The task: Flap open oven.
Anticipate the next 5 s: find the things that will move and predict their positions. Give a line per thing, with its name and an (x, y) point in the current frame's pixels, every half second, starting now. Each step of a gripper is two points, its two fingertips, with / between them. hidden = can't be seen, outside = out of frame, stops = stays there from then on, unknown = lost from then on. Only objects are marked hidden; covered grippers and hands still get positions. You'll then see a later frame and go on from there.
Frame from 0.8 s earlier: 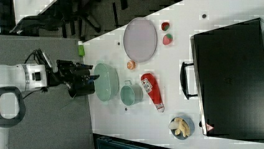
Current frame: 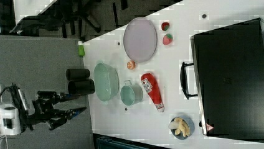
oven door with black handle: (196, 81) (196, 81) (196, 81) (196, 81) (196, 81) (196, 81) (195, 80) (193, 80) (191, 79) (188, 79) (186, 78)
black robot gripper: (86, 108)/(80, 96) (101, 101)/(99, 96) (132, 94)/(131, 90) (157, 88)/(156, 86) (173, 86)/(172, 84) (189, 84)/(188, 83) (195, 83)/(194, 81) (192, 83)/(192, 81) (187, 83)/(186, 82) (182, 84)/(181, 83) (177, 82)/(176, 81)

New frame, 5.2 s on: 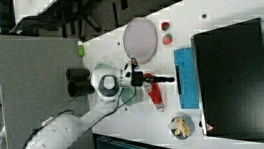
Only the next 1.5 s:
black robot gripper: (174, 80)/(174, 79) (149, 84)/(148, 82) (125, 90)/(124, 87) (101, 96)/(99, 91)

